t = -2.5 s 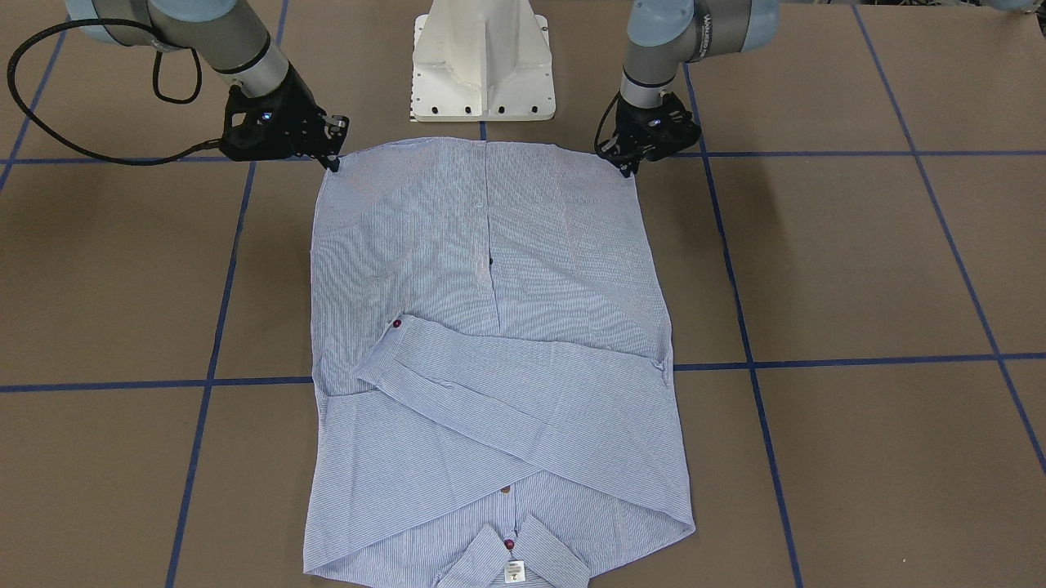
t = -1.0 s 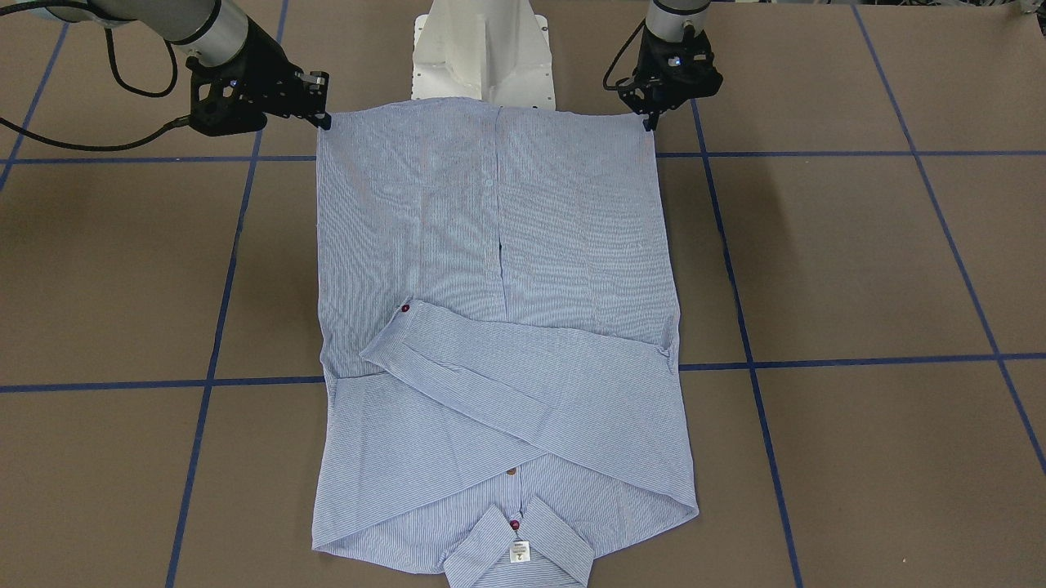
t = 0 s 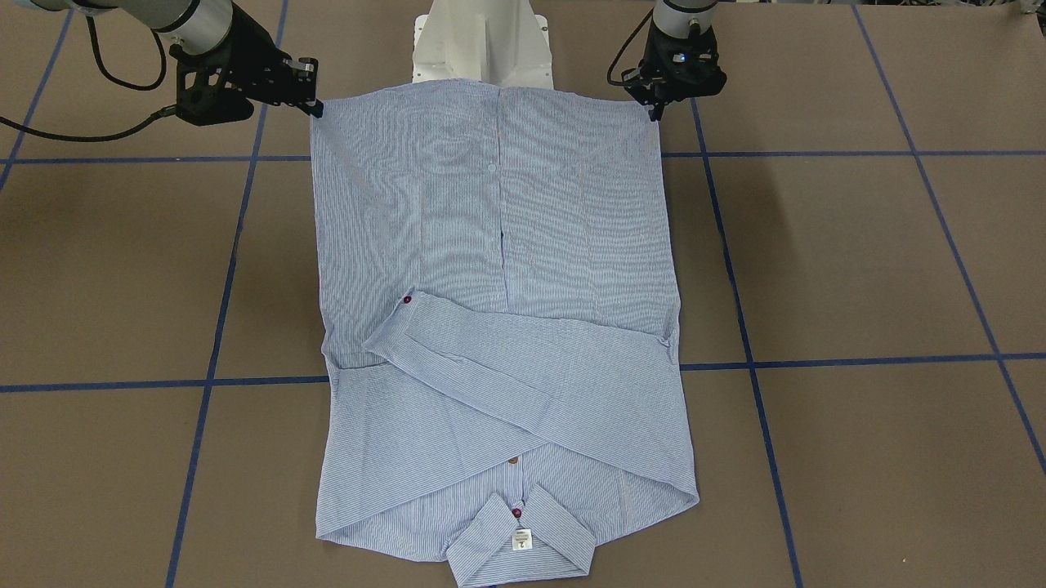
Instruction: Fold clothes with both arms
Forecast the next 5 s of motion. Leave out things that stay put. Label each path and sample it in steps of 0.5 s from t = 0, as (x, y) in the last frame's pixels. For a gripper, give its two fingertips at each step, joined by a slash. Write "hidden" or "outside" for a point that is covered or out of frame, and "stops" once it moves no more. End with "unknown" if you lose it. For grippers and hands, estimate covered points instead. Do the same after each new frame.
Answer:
robot's right gripper: (321, 114)/(320, 114) (319, 124)/(318, 124) (316, 130)/(315, 130) (314, 132)/(313, 132) (313, 132)/(312, 132) (313, 131)/(311, 132) (307, 134)/(306, 134) (301, 139)/(299, 140) (298, 143)/(297, 143) (298, 144)/(297, 144) (297, 129)/(296, 129)

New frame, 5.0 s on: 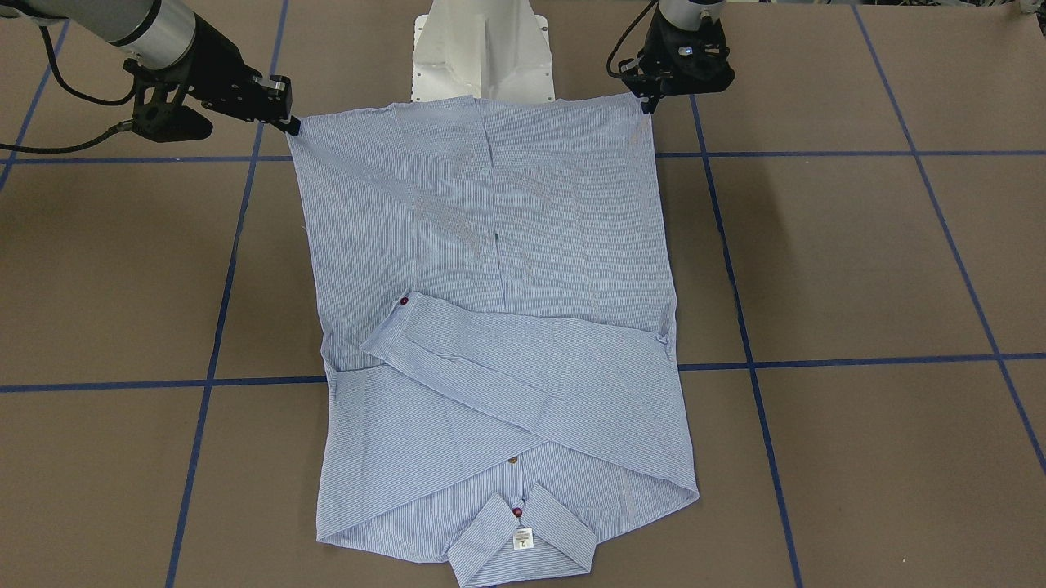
light blue striped shirt: (497, 327) (486, 298) (474, 270) (470, 262) (471, 273) (472, 283) (475, 317) (477, 345) (477, 354) (478, 362) (479, 368)
robot's left gripper: (646, 113)/(645, 113) (642, 93)/(642, 93) (643, 71)/(642, 71) (637, 62)/(637, 62) (620, 75)/(619, 75) (630, 101)/(630, 101) (649, 162)/(648, 162) (671, 228)/(670, 228) (672, 284)/(672, 284) (695, 349)/(694, 349) (695, 390)/(695, 390)
robot's right gripper: (297, 130)/(296, 131) (283, 102)/(282, 102) (260, 72)/(259, 72) (256, 65)/(255, 65) (273, 87)/(272, 87) (276, 134)/(275, 134) (287, 191)/(286, 191) (276, 263)/(275, 263) (263, 315)/(262, 315) (258, 346)/(257, 345) (268, 390)/(267, 389)

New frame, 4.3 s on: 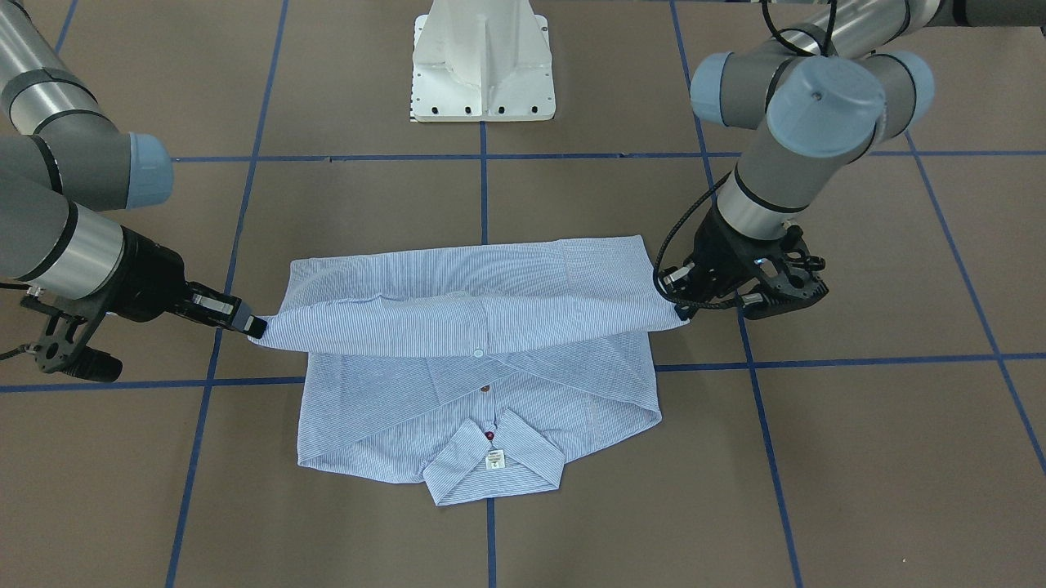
robot's left gripper: (683, 317)/(682, 317) (695, 379)/(695, 379) (697, 395)/(697, 395) (704, 401)/(704, 402) (703, 403)/(702, 403) (701, 401)/(700, 402) (726, 392)/(680, 403) (728, 371)/(671, 383) (724, 360)/(666, 372) stops
robot's right gripper: (262, 332)/(261, 332) (262, 370)/(261, 370) (274, 406)/(273, 405) (271, 417)/(270, 417) (275, 416)/(275, 416) (280, 417)/(278, 416) (283, 418)/(240, 402) (306, 333)/(256, 323) (335, 302)/(285, 295) (338, 304)/(294, 298) (328, 304)/(310, 301)

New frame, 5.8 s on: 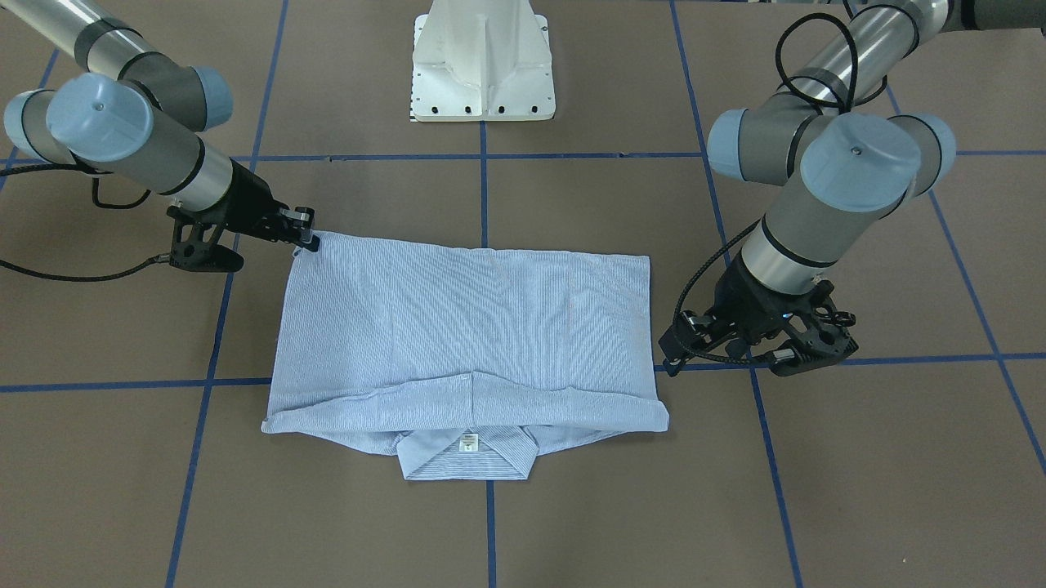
light blue striped shirt: (467, 348) (421, 290) (385, 240) (378, 230) (378, 230) (378, 230) (378, 230) (378, 230) (385, 235) (409, 249) (431, 273)
robot's left gripper: (727, 359)/(670, 371) (729, 358)/(671, 371) (728, 349)/(671, 362) (710, 315)/(654, 323) (597, 218)/(548, 222) (565, 194)/(519, 200) (570, 206)/(528, 214) (568, 217)/(541, 223) (562, 221)/(550, 224) (577, 227)/(577, 227) (594, 313)/(594, 313)
robot's right gripper: (317, 245)/(316, 245) (297, 162)/(297, 162) (292, 97)/(290, 98) (307, 88)/(281, 95) (304, 128)/(258, 144) (293, 137)/(247, 157) (294, 141)/(248, 161) (293, 146)/(247, 164) (292, 151)/(245, 168) (288, 156)/(242, 173) (279, 160)/(233, 176)

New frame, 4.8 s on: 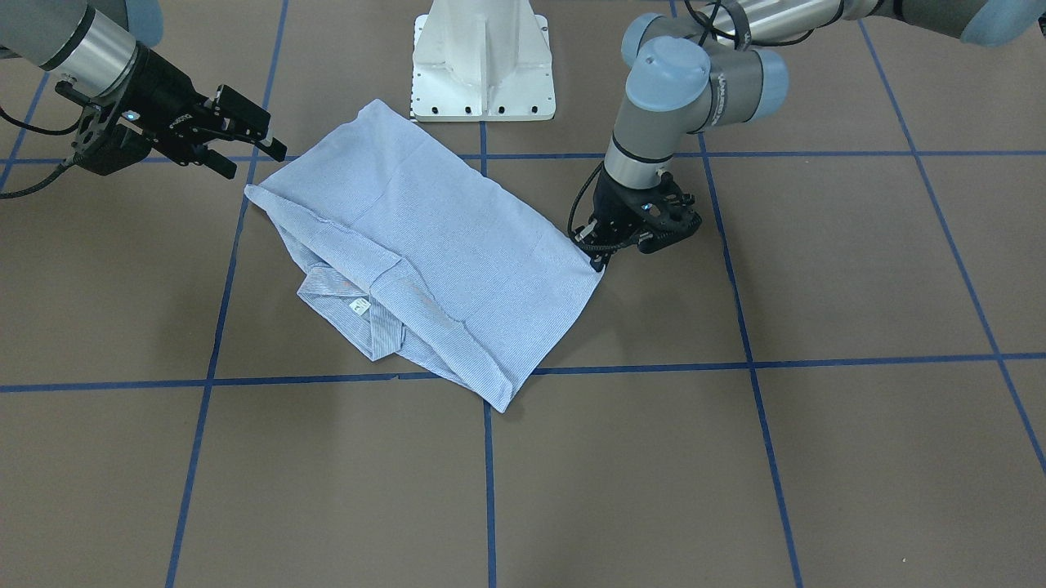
light blue striped shirt: (425, 258) (443, 298) (459, 340) (467, 353) stops
robot's left gripper: (597, 268)/(596, 268) (584, 392)/(583, 392) (572, 471)/(571, 471) (575, 487)/(570, 489) (643, 467)/(593, 482) (716, 393)/(664, 402) (727, 374)/(676, 382) (725, 373)/(674, 381) stops
robot's right gripper: (284, 158)/(238, 174) (274, 162)/(228, 179) (272, 169)/(225, 185) (285, 190)/(236, 205) (358, 237)/(298, 249) (427, 282)/(364, 292) (445, 314)/(386, 323) (436, 316)/(379, 326) (425, 315)/(368, 325) (402, 323)/(344, 334) (355, 333)/(295, 346)

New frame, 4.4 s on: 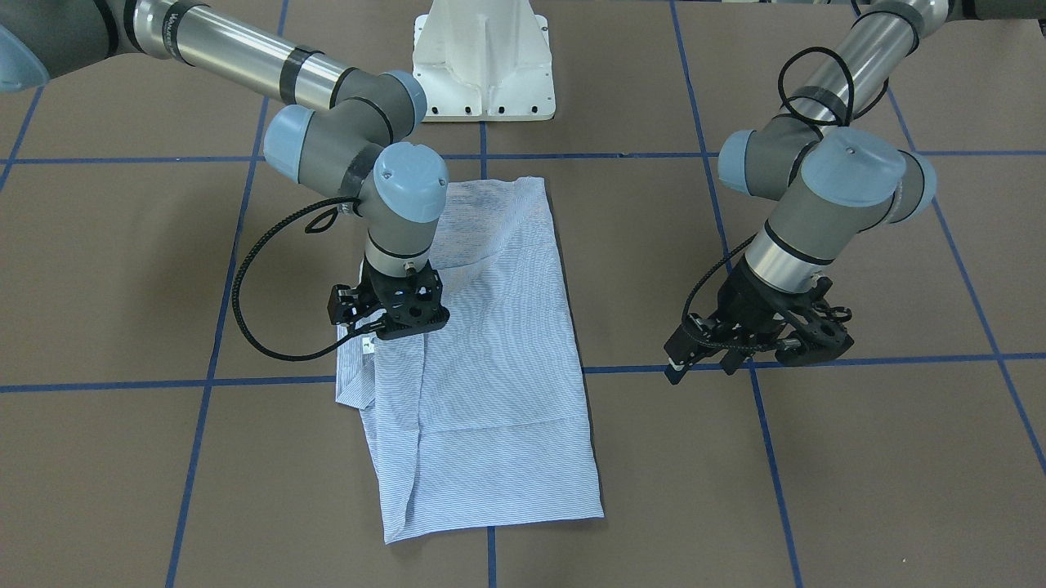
robot's left gripper: (722, 373)/(671, 380) (719, 373)/(668, 380) (715, 373)/(663, 380) (714, 372)/(663, 379) (713, 372)/(661, 378) (710, 371)/(658, 377) (709, 370)/(658, 377) (707, 369)/(655, 375) (701, 365)/(649, 369) (681, 345)/(628, 345) (622, 274)/(575, 272)
robot's right gripper: (410, 320)/(352, 331) (366, 331)/(306, 344) (329, 333)/(266, 350) (394, 303)/(335, 324) (408, 286)/(354, 307) (404, 281)/(352, 303) (397, 281)/(345, 301) (358, 301)/(302, 321) (309, 320)/(248, 340) (311, 311)/(246, 333) (330, 264)/(263, 282)

